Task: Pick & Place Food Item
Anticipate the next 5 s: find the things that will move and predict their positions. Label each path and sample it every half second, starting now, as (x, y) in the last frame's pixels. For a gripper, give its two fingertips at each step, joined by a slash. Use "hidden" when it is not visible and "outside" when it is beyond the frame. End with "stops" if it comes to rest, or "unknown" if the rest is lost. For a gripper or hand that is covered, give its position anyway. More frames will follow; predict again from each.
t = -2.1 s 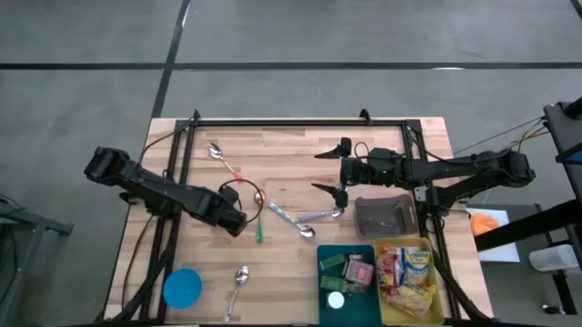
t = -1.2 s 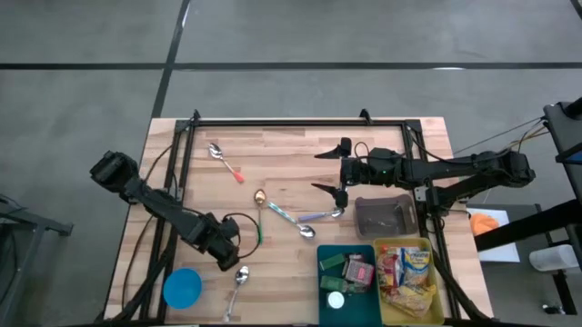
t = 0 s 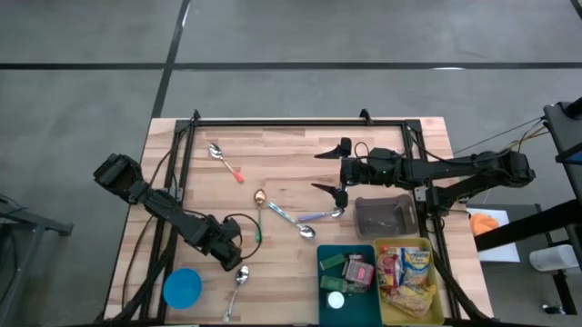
robot's left gripper: (223, 235)/(234, 254) (223, 238)/(232, 250) (225, 240)/(231, 248) (227, 241)/(233, 250) (241, 240)/(247, 249) (269, 242)/(274, 253) (288, 242)/(292, 252) (297, 243)/(301, 252) (297, 241)/(304, 257) (299, 228)/(307, 244) (301, 202)/(308, 220)

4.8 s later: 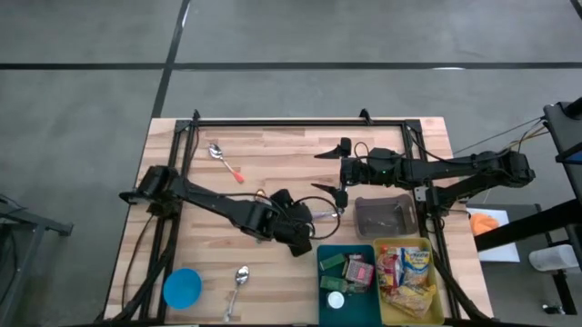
robot's left gripper: (302, 208)/(309, 226) (292, 196)/(298, 214) (250, 157)/(257, 174) (229, 148)/(237, 163) (230, 149)/(237, 163) (230, 150)/(237, 164) (229, 152)/(237, 166) (229, 153)/(237, 167) (227, 157)/(235, 171) stops
robot's right gripper: (311, 183)/(314, 157) (311, 183)/(314, 157) (311, 183)/(314, 157) (311, 183)/(314, 157) (311, 183)/(314, 157) (311, 183)/(314, 157) (311, 183)/(314, 157) (311, 182)/(315, 158) (311, 182)/(315, 158) (311, 185)/(313, 161) (314, 218)/(308, 192)

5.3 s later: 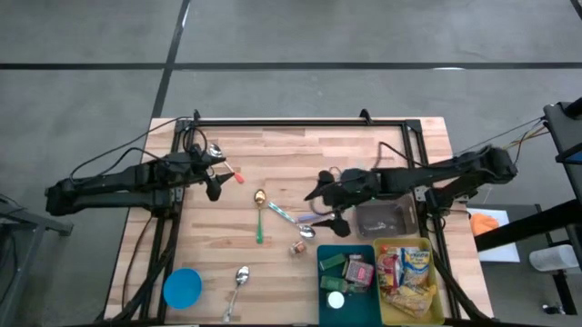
robot's right gripper: (310, 225)/(305, 201) (303, 238)/(296, 215) (301, 254)/(293, 231) (301, 265)/(294, 242) (301, 265)/(294, 243) (302, 265)/(294, 243) (301, 260)/(296, 245) (299, 255)/(296, 245) (299, 255)/(296, 245) (298, 254)/(294, 243) (318, 255)/(318, 242)

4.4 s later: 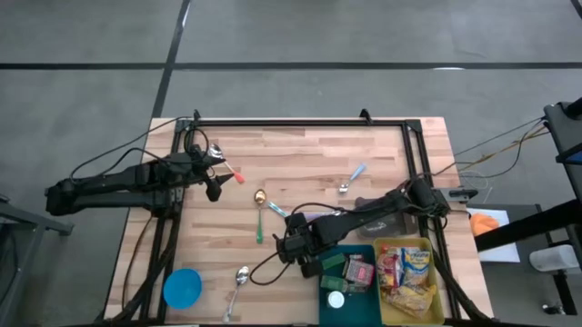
robot's right gripper: (297, 253)/(293, 242) (314, 254)/(313, 242) (337, 261)/(339, 248) (356, 294)/(360, 281) (356, 311)/(360, 299) (355, 313)/(359, 302) (351, 313)/(357, 297) (350, 317)/(358, 296) (345, 314)/(351, 290) (341, 281)/(347, 257) (330, 246)/(336, 222)

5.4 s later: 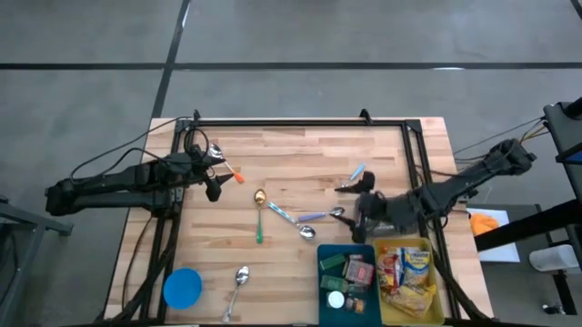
robot's right gripper: (330, 214)/(335, 191) (334, 177)/(338, 157) (333, 172)/(340, 156) (347, 170)/(354, 153) (354, 172)/(353, 153) (355, 179)/(349, 162) (353, 184)/(345, 169) (351, 190)/(343, 176) (350, 190)/(345, 178) (347, 185)/(346, 182) (346, 183)/(346, 183)

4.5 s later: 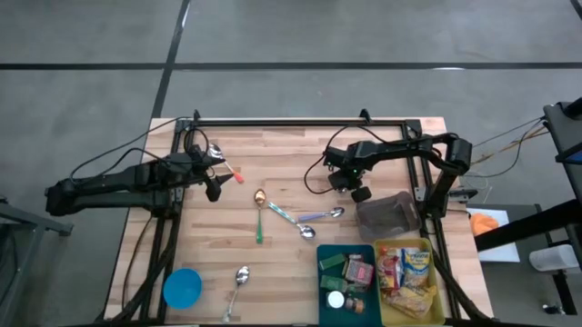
spoon with light blue handle: (352, 178) (355, 175) (358, 172) (366, 178) (383, 200) (389, 210) (390, 214) stops
robot's right gripper: (347, 185)/(346, 182) (346, 183)/(346, 183) (345, 174)/(345, 174) (354, 180)/(354, 179) (378, 201)/(378, 201) (380, 214)/(380, 214) (382, 216)/(382, 216) (382, 217)/(382, 216) (380, 219)/(380, 210) (377, 216)/(378, 206) (364, 203)/(365, 192)

